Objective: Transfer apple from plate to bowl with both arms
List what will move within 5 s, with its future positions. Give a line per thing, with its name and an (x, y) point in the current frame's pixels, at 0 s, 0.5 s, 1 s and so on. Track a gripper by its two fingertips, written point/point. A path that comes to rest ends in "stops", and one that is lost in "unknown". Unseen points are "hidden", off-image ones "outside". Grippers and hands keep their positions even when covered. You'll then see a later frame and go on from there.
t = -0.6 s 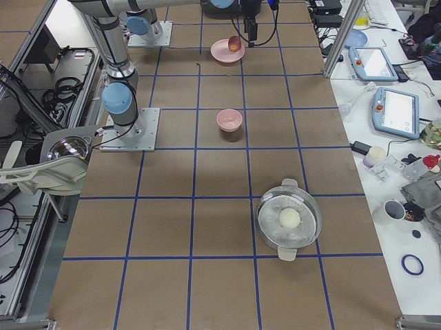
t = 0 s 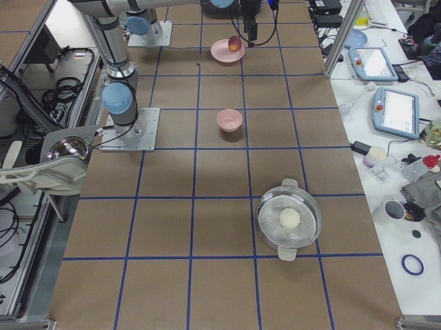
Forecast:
small pink bowl: (229, 120) (229, 120) (229, 120) (229, 120) (229, 120) (229, 120) (229, 120) (229, 120) (230, 118) (230, 106) (230, 95)
right gripper: (251, 47)/(251, 43) (250, 48)/(250, 44) (250, 48)/(250, 44) (249, 48)/(249, 44) (248, 49)/(248, 45) (243, 66)/(244, 62) (237, 88)/(238, 83) (231, 113)/(232, 108) (227, 132)/(227, 127) (231, 120)/(231, 115) (235, 107)/(234, 104)

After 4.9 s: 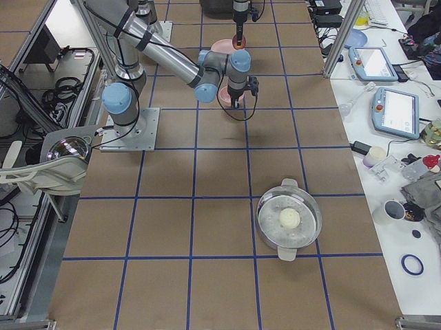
red apple: (239, 42) hidden hidden (234, 59) (230, 68) (227, 78) (225, 83) stops
small pink bowl: (231, 96) (227, 90) (224, 85) stops
right gripper: (235, 109)/(234, 105) (235, 101)/(233, 97) (235, 93)/(232, 89) (243, 73)/(242, 69) (244, 60)/(243, 56) (245, 47)/(244, 42) (246, 41)/(246, 37) (247, 42)/(246, 38) (246, 41)/(245, 37) stops
left gripper: (239, 45)/(239, 39) (237, 47)/(237, 41) (235, 49)/(235, 43) (234, 62)/(234, 55) (232, 70)/(232, 63) (230, 77)/(229, 70) (231, 77)/(230, 70) (234, 72)/(233, 65) outside outside outside

